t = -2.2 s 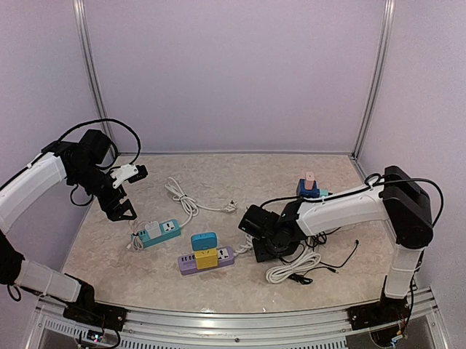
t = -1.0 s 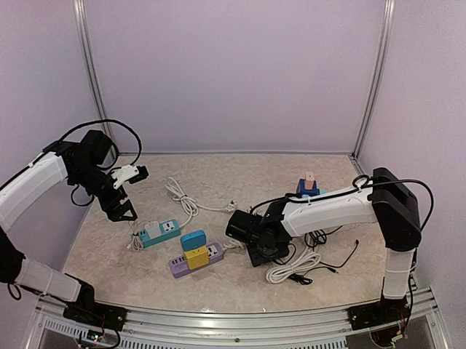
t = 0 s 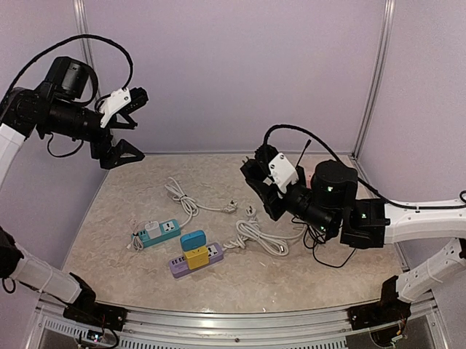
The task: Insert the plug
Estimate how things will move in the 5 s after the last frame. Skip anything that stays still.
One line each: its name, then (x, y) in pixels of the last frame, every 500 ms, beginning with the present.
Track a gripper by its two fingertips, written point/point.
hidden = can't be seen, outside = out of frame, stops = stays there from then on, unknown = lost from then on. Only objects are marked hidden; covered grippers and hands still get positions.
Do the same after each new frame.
black plug adapter: (252, 169) (225, 157) (201, 146) (199, 145) (147, 80) (149, 78) (161, 76) (164, 79) (169, 84) (174, 91) (185, 110)
robot's left gripper: (135, 126)/(143, 157) (188, 136)/(198, 152) (194, 140)/(202, 148) (196, 145)/(200, 148) (141, 75)/(144, 81) (144, 74)/(145, 81) (153, 73)/(154, 80) (155, 74)/(156, 81) (161, 78)/(162, 85) (166, 87)/(166, 94) (170, 99)/(171, 114)
robot's right gripper: (248, 179)/(257, 170) (204, 161)/(212, 150) (197, 155)/(206, 145) (193, 156)/(205, 143) (200, 123)/(227, 100) (155, 125)/(162, 106) (171, 93)/(173, 84) (177, 94)/(182, 90) (168, 104)/(169, 93) (169, 103)/(170, 93) (177, 110)/(178, 106)

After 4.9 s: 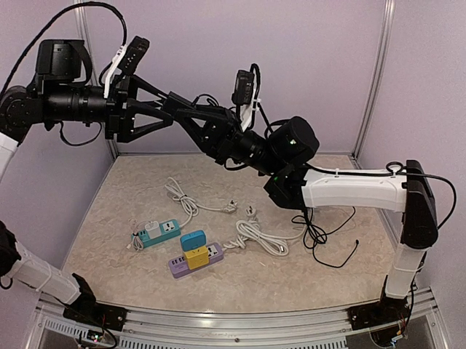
black plug adapter: (177, 106) (244, 134) (266, 154) (291, 151) (303, 148) (314, 150) (310, 150) (296, 150) (280, 152) (277, 155) (267, 166)
teal power strip with white charger: (157, 233) (157, 233) (157, 233) (157, 233) (157, 233) (157, 233) (157, 233) (157, 233) (157, 233) (158, 239) (161, 256)
purple power strip with yellow and blue adapters: (196, 259) (196, 259) (197, 258) (202, 252) (210, 245) (223, 239) stops
robot's left gripper: (170, 100)/(172, 120) (164, 226)/(164, 245) (160, 259)/(157, 269) (168, 260)/(168, 269) (179, 252)/(179, 261) (198, 237)/(197, 247) (184, 236)/(180, 253) (147, 203)/(151, 224) (145, 216)/(149, 231) (152, 230)/(154, 236) (157, 257)/(156, 263)
robot's right gripper: (179, 111)/(180, 107) (244, 138)/(249, 136) (266, 159)/(271, 157) (292, 153)/(297, 151) (304, 151)/(309, 149) (314, 153)/(319, 151) (316, 157)/(321, 155) (294, 149)/(300, 147) (278, 156)/(284, 154) (276, 156)/(282, 154) (271, 162)/(277, 159)

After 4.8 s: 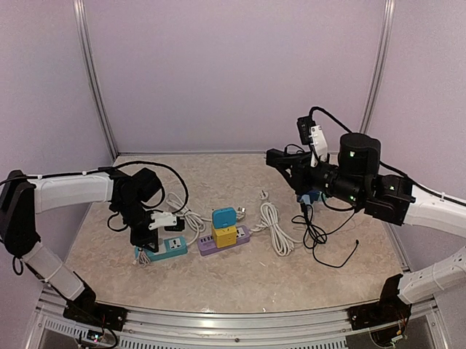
black plug adapter: (277, 159) (246, 180) (174, 217) (148, 228) (148, 220) (148, 221) (157, 228) (160, 228) (160, 228) (159, 226) (162, 217)
teal power strip with white charger: (161, 249) (162, 270) stops
robot's left gripper: (156, 245)/(156, 251) (152, 262)/(148, 279) (115, 193)/(117, 227) (136, 217)/(137, 243) (144, 222)/(145, 231) (145, 222)/(145, 231) (155, 231)/(154, 238) (157, 233)/(157, 239) (157, 233)/(157, 238) (157, 231)/(157, 237) (152, 207)/(148, 239)
robot's right gripper: (276, 161)/(281, 159) (246, 184)/(251, 180) (175, 222)/(177, 215) (150, 232)/(150, 223) (146, 227)/(146, 218) (160, 245)/(159, 216) (179, 247)/(163, 209) (173, 247)/(154, 224) (166, 233)/(157, 222) (165, 231)/(157, 221) (166, 228)/(160, 216)

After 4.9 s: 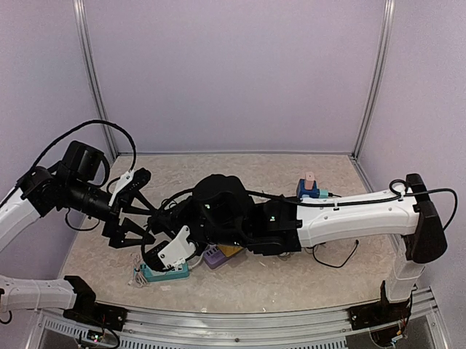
black plug adapter: (160, 222) (166, 202) (162, 207) (158, 213) (157, 214) (158, 213) (158, 209) (160, 190) (159, 181) (157, 183) (165, 208)
robot's left gripper: (155, 212)/(154, 240) (133, 188)/(132, 237) (147, 195)/(144, 223) (154, 205)/(153, 215) (153, 206)/(153, 214) (155, 207)/(154, 216) (155, 200)/(156, 211) (155, 177)/(157, 187) (155, 176)/(156, 184) (155, 176)/(156, 184) (140, 191)/(149, 209)
robot's right gripper: (165, 228)/(158, 217) (166, 211)/(166, 196) (162, 215)/(163, 203) (160, 220)/(161, 208) (159, 220)/(160, 208) (156, 216)/(157, 205) (161, 230)/(165, 197) (161, 206)/(170, 167) (164, 189)/(168, 174) (159, 186)/(161, 178) (171, 193)/(174, 186)

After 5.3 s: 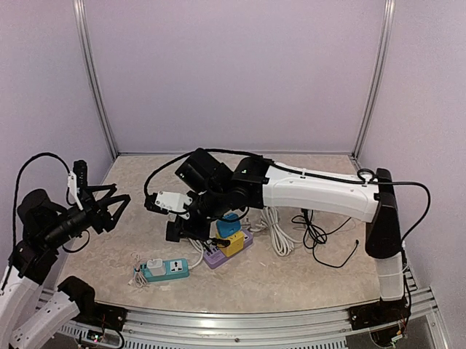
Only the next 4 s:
black plug adapter: (173, 231) (177, 260) (173, 262) (175, 265) (179, 269) stops
robot's left gripper: (115, 187)/(129, 196) (97, 194)/(118, 192) (88, 194)/(111, 189) (88, 195)/(111, 190) (88, 196)/(110, 190) (88, 196)/(111, 191) (89, 196)/(112, 192) (89, 196)/(111, 192) (80, 198)/(103, 191)
robot's right gripper: (175, 235)/(176, 228) (180, 263)/(179, 256) (177, 265)/(176, 259) (179, 267)/(177, 260) (184, 275)/(183, 268) (186, 289)/(187, 259) (170, 249)/(179, 212) (294, 171)/(325, 164) (360, 201)/(388, 205)

